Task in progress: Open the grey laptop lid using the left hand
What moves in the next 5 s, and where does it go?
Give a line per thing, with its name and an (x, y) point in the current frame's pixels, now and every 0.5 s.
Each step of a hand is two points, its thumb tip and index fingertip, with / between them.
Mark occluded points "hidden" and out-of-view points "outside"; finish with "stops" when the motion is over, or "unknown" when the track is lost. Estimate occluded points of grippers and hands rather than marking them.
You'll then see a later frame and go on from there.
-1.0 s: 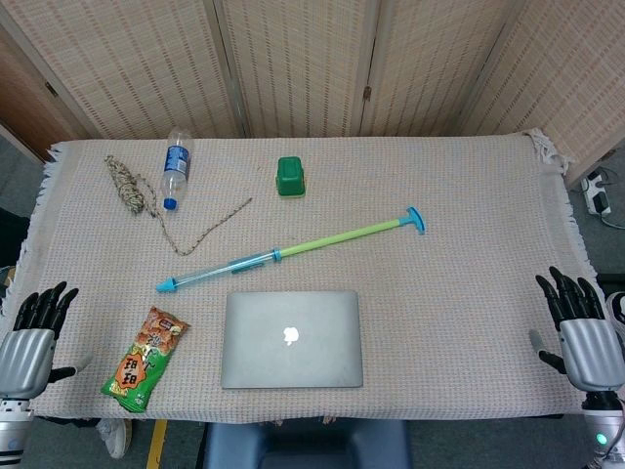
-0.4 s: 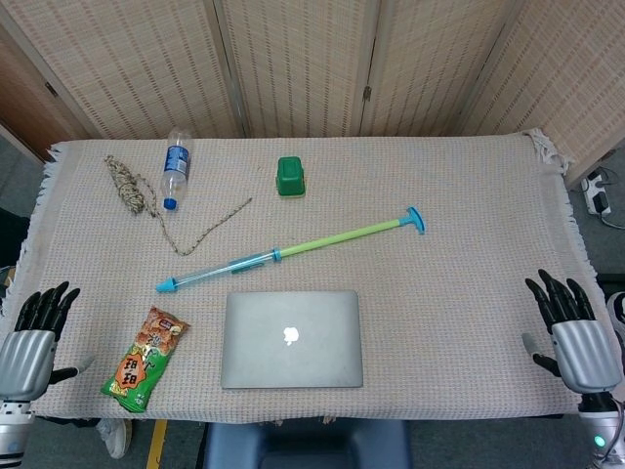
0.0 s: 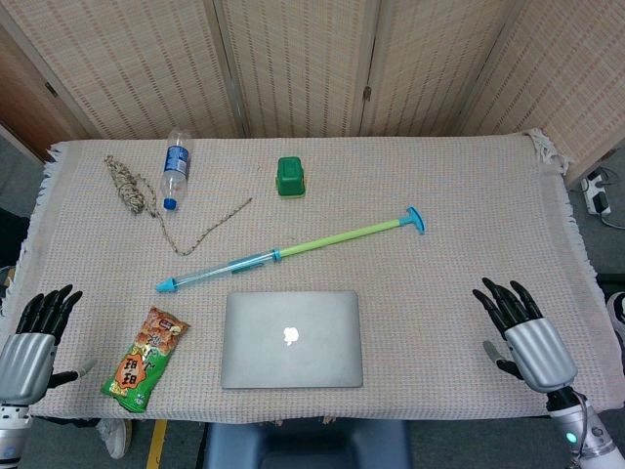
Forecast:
grey laptop: (292, 339) (292, 339) (292, 339) (292, 339) (292, 339) (292, 339) (292, 338) (291, 329) (288, 314) (287, 306) (287, 304)
left robot hand: (96, 361)/(81, 292) (144, 360)/(145, 293) (223, 383)/(252, 325) (273, 400)/(314, 350) (291, 396)/(329, 348) (294, 393)/(329, 345) (293, 389)/(325, 342) (293, 377)/(319, 338) (287, 353)/(310, 321) (286, 328)/(308, 297) (287, 319)/(308, 287)
right robot hand: (485, 342)/(474, 291) (477, 345)/(463, 295) (478, 346)/(465, 295) (476, 344)/(464, 294) (476, 344)/(465, 293) (477, 343)/(465, 292) (478, 343)/(467, 292) (474, 348)/(461, 296) (455, 362)/(437, 312) (415, 382)/(385, 348) (363, 384)/(328, 364)

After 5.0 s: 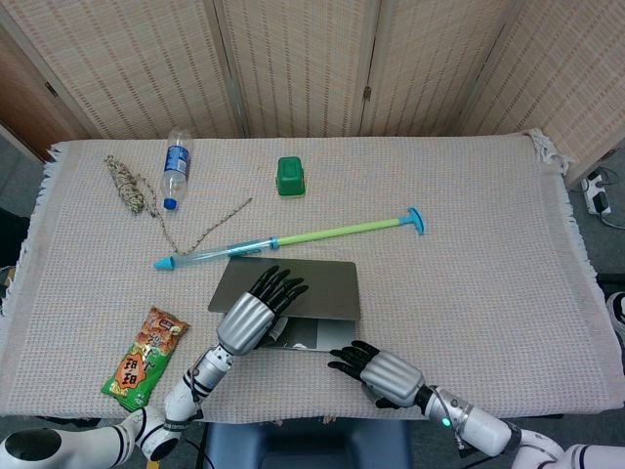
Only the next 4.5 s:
grey laptop: (287, 304) (287, 302) (288, 295) (288, 291) (288, 287) (289, 277) (289, 264) (287, 255) stops
blue and green toy water pump: (290, 239) (290, 239) (290, 234) (290, 231) (290, 228) stops
left robot hand: (287, 319)/(308, 287) (288, 314)/(310, 282) (289, 307)/(311, 275) (288, 295)/(310, 260) (281, 271)/(300, 231) (268, 236)/(276, 187) (256, 209)/(256, 158) (239, 193)/(233, 144) (221, 198)/(214, 149) (202, 233)/(196, 176)
right robot hand: (363, 384)/(328, 364) (339, 373)/(305, 354) (335, 370)/(303, 352) (334, 367)/(302, 348) (332, 362)/(301, 344) (331, 360)/(299, 341) (329, 356)/(299, 338) (330, 353)/(300, 334) (330, 353)/(299, 333) (350, 340)/(316, 315)

